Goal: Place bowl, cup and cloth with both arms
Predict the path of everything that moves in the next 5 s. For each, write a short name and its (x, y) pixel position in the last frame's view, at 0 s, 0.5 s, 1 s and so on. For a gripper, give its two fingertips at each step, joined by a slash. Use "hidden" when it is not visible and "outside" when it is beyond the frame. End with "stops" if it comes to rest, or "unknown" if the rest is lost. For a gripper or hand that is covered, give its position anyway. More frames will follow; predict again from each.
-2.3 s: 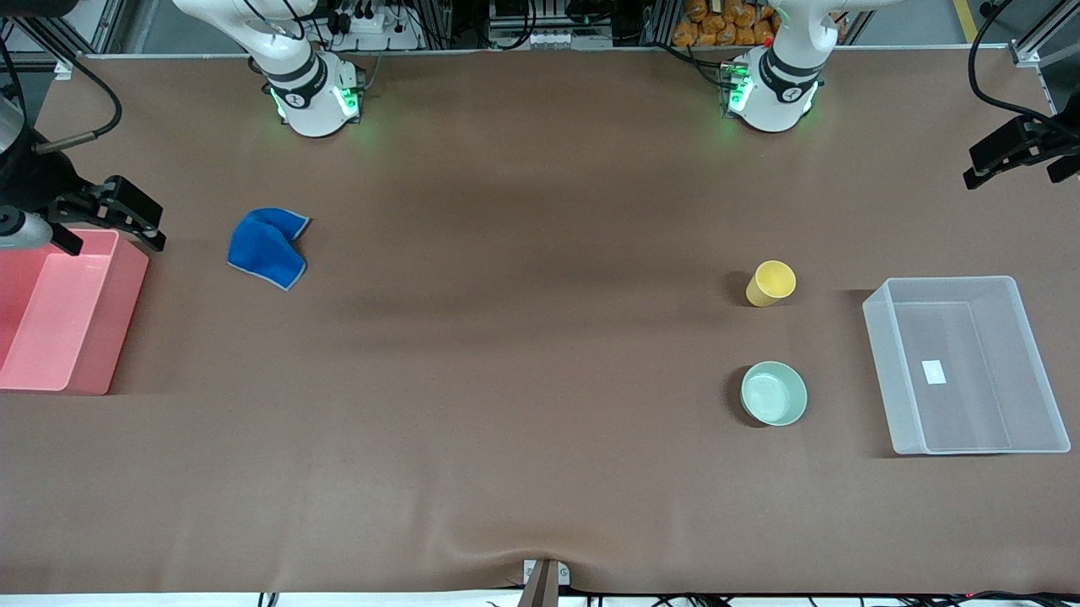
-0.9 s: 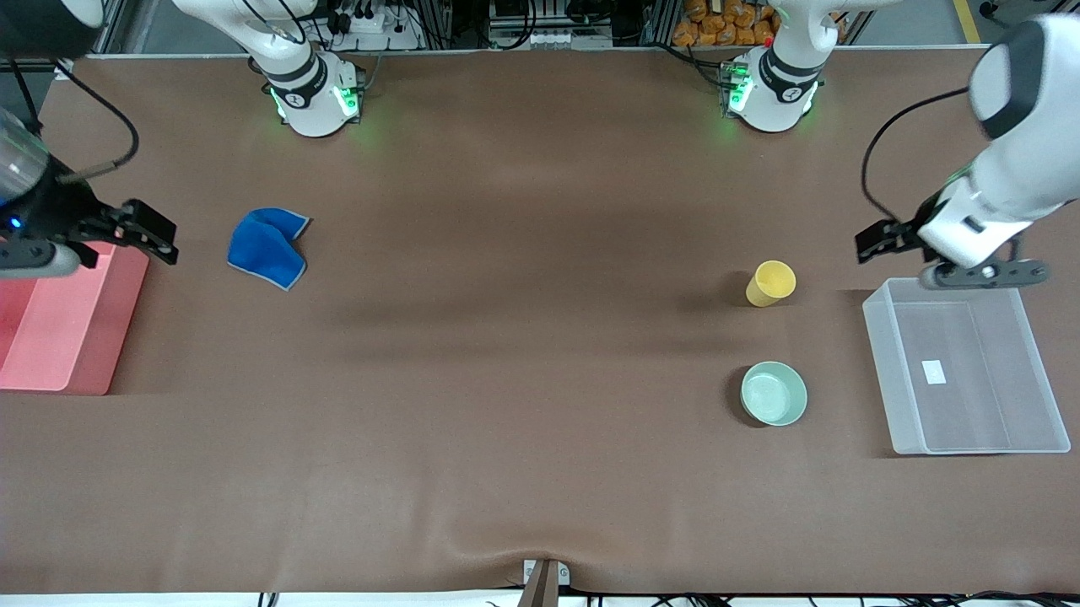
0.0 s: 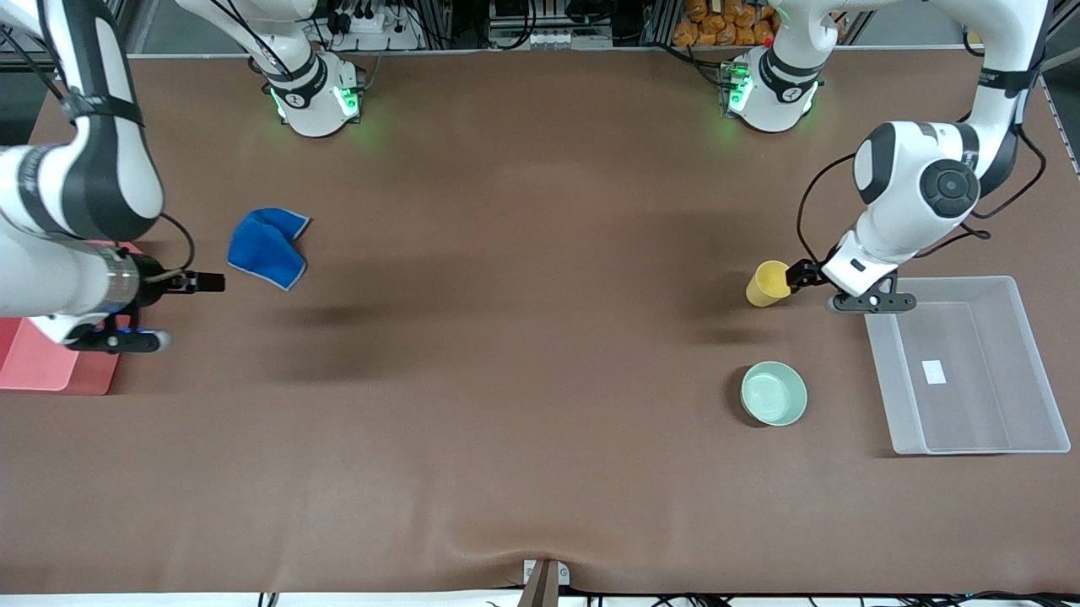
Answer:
blue cloth: (268, 246) (268, 246) (268, 246) (268, 246) (263, 247) (216, 249) (91, 263) (42, 294) (58, 307) stops
pale green bowl: (775, 393) (775, 393) (775, 393) (775, 393) (775, 393) (774, 400) (784, 407) (879, 380) (943, 346) (940, 332) (930, 332)
robot's left gripper: (794, 289)/(841, 289) (785, 286)/(831, 286) (786, 295)/(832, 296) (789, 349)/(835, 349) (784, 408)/(827, 406) (780, 411)/(798, 410) (801, 413)/(803, 413) (902, 396)/(904, 397) (981, 362)/(983, 363) (959, 347)/(960, 348) (950, 340)/(979, 352)
robot's right gripper: (168, 284)/(222, 285) (212, 269)/(259, 266) (234, 248)/(276, 244) (242, 248)/(283, 244) (247, 252)/(269, 246) (219, 254)/(222, 253) (73, 267)/(77, 265) (11, 307)/(14, 305) (55, 318)/(59, 314) (49, 328)/(79, 302) (67, 316)/(111, 292)

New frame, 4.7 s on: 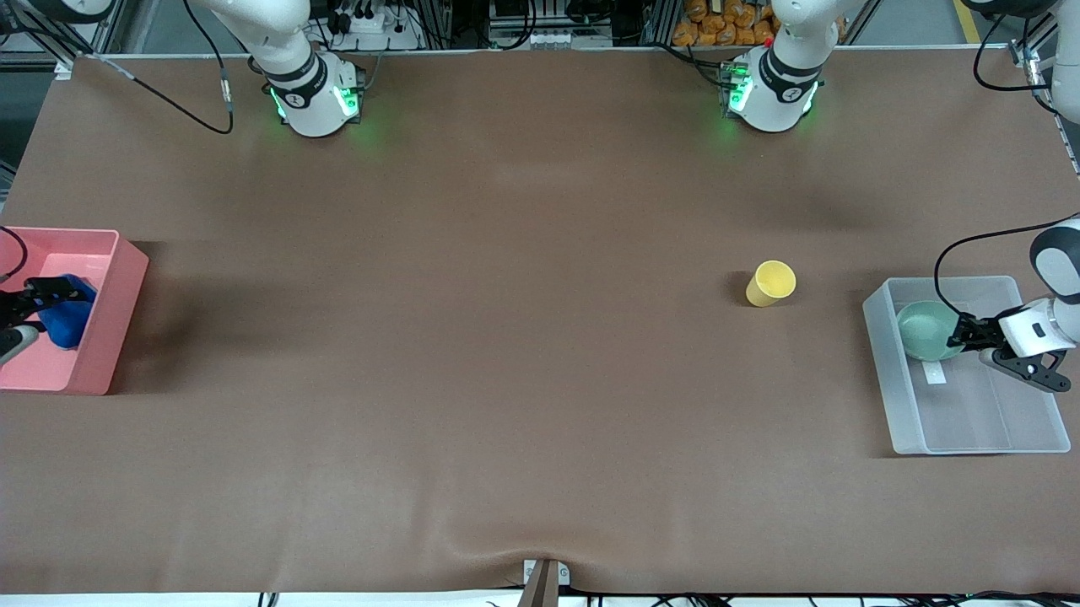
yellow cup: (771, 283) (771, 283) (771, 283) (771, 283) (771, 283) (771, 283) (771, 283) (799, 302) (894, 312) (965, 346) (972, 378)
robot's left gripper: (951, 343)/(959, 347) (971, 336)/(1017, 356) (916, 311)/(969, 324) (831, 305)/(879, 312) (792, 290)/(837, 296) (786, 283)/(820, 287) (790, 283)/(801, 284) (813, 302)/(814, 302) (925, 316)/(927, 316) (1003, 355)/(1004, 356) (1005, 387)/(1007, 388)
robot's right gripper: (48, 326)/(86, 297) (69, 312)/(115, 289) (86, 290)/(138, 274) (160, 238)/(216, 228) (167, 226)/(228, 221) (157, 231)/(220, 225) (142, 252)/(207, 245) stops

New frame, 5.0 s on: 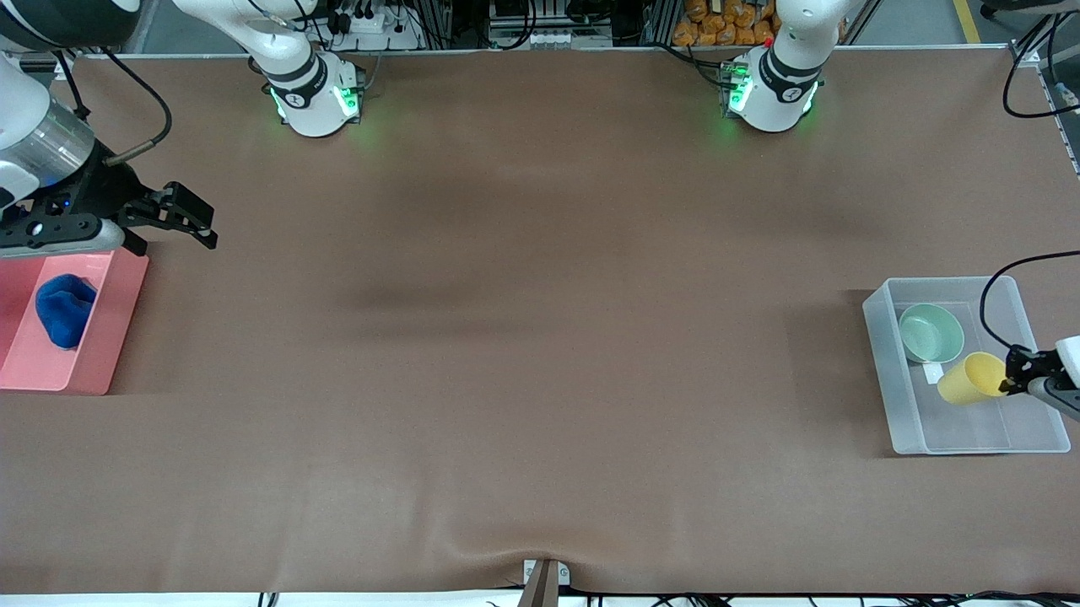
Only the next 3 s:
robot's left gripper: (1005, 387)/(1007, 388) (980, 392)/(981, 393) (985, 388)/(1024, 410) (951, 336)/(1014, 351) (945, 294)/(1015, 297) (925, 269)/(1000, 265) (931, 250)/(1005, 246)

